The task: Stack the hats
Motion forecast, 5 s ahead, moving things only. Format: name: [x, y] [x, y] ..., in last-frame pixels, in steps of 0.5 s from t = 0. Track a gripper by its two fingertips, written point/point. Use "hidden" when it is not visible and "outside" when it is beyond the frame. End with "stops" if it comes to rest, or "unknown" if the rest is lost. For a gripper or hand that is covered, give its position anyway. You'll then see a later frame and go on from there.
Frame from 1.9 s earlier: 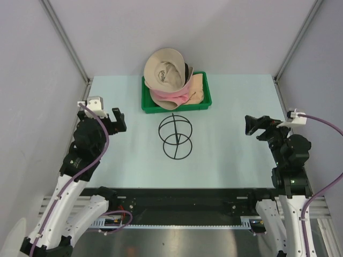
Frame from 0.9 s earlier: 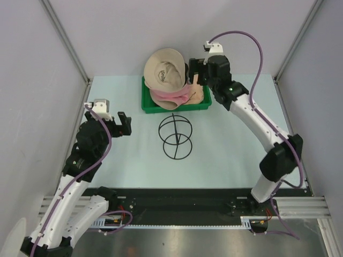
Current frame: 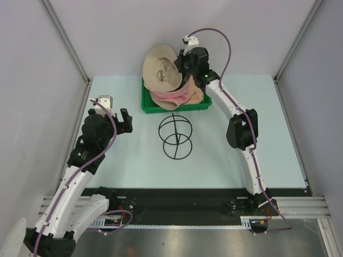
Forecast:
black bucket hat with beige lining: [163, 69] [145, 63] [177, 74] [182, 93] [173, 113] [173, 125] [175, 133] [179, 136] [179, 138] stops
robot's right gripper: [175, 62]/[175, 62] [158, 42]/[158, 42] [188, 42]/[188, 42] [197, 65]/[197, 65] [173, 103]/[173, 103] [166, 129]/[166, 129] [159, 144]/[159, 144] [159, 151]/[159, 151] [153, 164]/[163, 154] [154, 175]/[166, 158] [190, 90]/[210, 87]

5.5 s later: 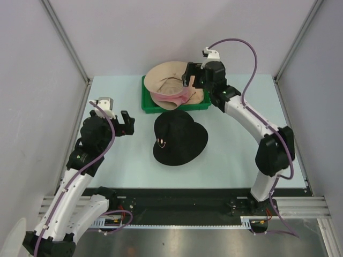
pink bucket hat: [168, 81] [169, 79] [170, 72] [170, 88] [177, 100] [179, 105] [175, 117] [175, 129] [176, 138] stops
robot's left gripper: [113, 118]/[133, 118] [113, 118]/[133, 118] [113, 118]/[133, 118] [112, 118]/[132, 118] [113, 118]/[132, 118] [113, 118]/[132, 118] [114, 118]/[133, 118] [117, 119]/[135, 119] [133, 133]/[147, 130] [145, 145]/[154, 142] [145, 147]/[154, 144]
robot's right gripper: [183, 77]/[200, 77] [187, 79]/[195, 80] [195, 52]/[195, 52] [192, 56]/[192, 56] [181, 92]/[181, 92] [181, 104]/[181, 104] [169, 130]/[169, 130] [166, 151]/[166, 151] [170, 163]/[170, 163] [170, 165]/[174, 161] [164, 180]/[176, 163]

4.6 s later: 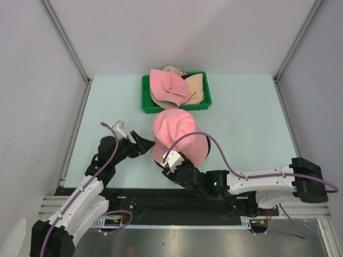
pink bucket hat: [179, 139] [178, 139] [178, 140] [178, 140] [177, 140] [176, 140] [176, 143] [175, 143] [173, 144] stops
robot's left gripper: [145, 146]/[154, 142] [145, 147]/[154, 144] [147, 146]/[155, 145] [151, 154]/[157, 152] [152, 150]/[156, 148] [154, 147]/[154, 147] [154, 154]/[154, 154] [154, 154]/[154, 154] [153, 155]/[153, 155] [153, 153]/[153, 153] [152, 151]/[152, 151]
robot's right gripper: [168, 168]/[176, 159] [163, 178]/[176, 161] [193, 121]/[208, 117] [199, 132]/[211, 131] [198, 138]/[209, 137] [198, 141]/[209, 141] [198, 134]/[209, 135] [194, 135]/[205, 136] [197, 139]/[198, 139] [199, 143]/[199, 143] [194, 149]/[194, 149]

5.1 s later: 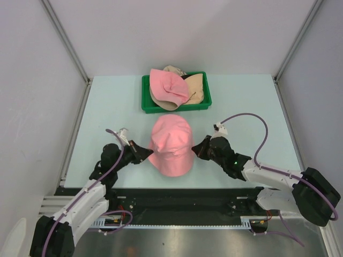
pink bucket hat: [168, 89] [168, 89] [168, 89] [168, 89] [168, 89] [168, 89] [168, 89] [175, 68] [183, 77] [194, 95] [194, 109]
robot's left gripper: [152, 151]/[152, 151] [137, 150]/[149, 145] [115, 128]/[132, 123] [111, 119]/[130, 117] [119, 123]/[137, 123] [119, 124]/[138, 125] [120, 124]/[138, 125] [120, 113]/[139, 113] [134, 100]/[150, 103] [159, 96]/[169, 105] [160, 97]/[172, 104]
robot's right gripper: [194, 149]/[194, 149] [200, 152]/[212, 154] [214, 124]/[230, 127] [184, 89]/[200, 88] [170, 86]/[184, 83] [170, 83]/[183, 82] [178, 82]/[178, 82] [183, 51]/[183, 51] [195, 48]/[195, 48] [206, 72]/[206, 72] [206, 86]/[206, 86]

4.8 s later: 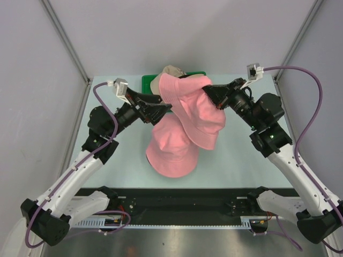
pink bucket hat: [194, 108] [193, 111] [201, 112] [190, 119] [179, 126] [169, 131] [169, 134] stops
robot's left gripper: [160, 96]/[171, 104] [169, 103]/[178, 108] [177, 109]/[182, 113] [187, 116]/[187, 116] [159, 122]/[159, 122] [144, 127]/[144, 127] [142, 133]/[142, 133] [142, 134]/[142, 134] [142, 135]/[142, 135] [140, 134]/[140, 134] [142, 131]/[142, 131]
robot's right gripper: [204, 85]/[204, 85] [204, 88]/[204, 88] [214, 89]/[214, 89] [218, 92]/[218, 92] [199, 102]/[199, 102] [191, 106]/[207, 103] [197, 121]/[209, 121] [188, 126]/[198, 125] [188, 130]/[190, 130] stops

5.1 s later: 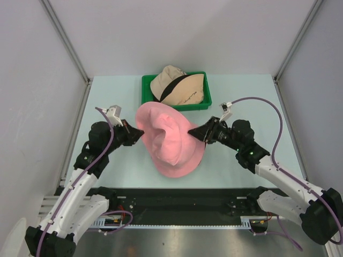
pink bucket hat: [177, 146] [177, 147] [177, 147] [178, 147] [178, 148] [177, 149] [173, 147] [170, 146] [171, 147] [171, 147] [174, 147]
pink bucket hat: [167, 134] [167, 135] [165, 136] [168, 137] [172, 139] [174, 140] [173, 137] [171, 135] [171, 137] stops
robot's left gripper: [143, 131]/[143, 131] [143, 131]/[143, 131] [142, 132]/[142, 132] [146, 132]/[146, 132] [149, 133]/[149, 133] [151, 140]/[151, 140] [154, 137]/[154, 137] [138, 123]/[150, 119] [126, 129]/[139, 122] [137, 151]/[147, 147] [145, 160]/[151, 155]
robot's right gripper: [188, 131]/[191, 131] [184, 135]/[190, 134] [188, 134]/[188, 134] [195, 132]/[195, 132] [201, 141]/[201, 141] [201, 141]/[201, 141] [195, 146]/[195, 146] [190, 158]/[198, 160] [210, 142]/[220, 145] [199, 125]/[206, 125] [190, 127]/[194, 125]

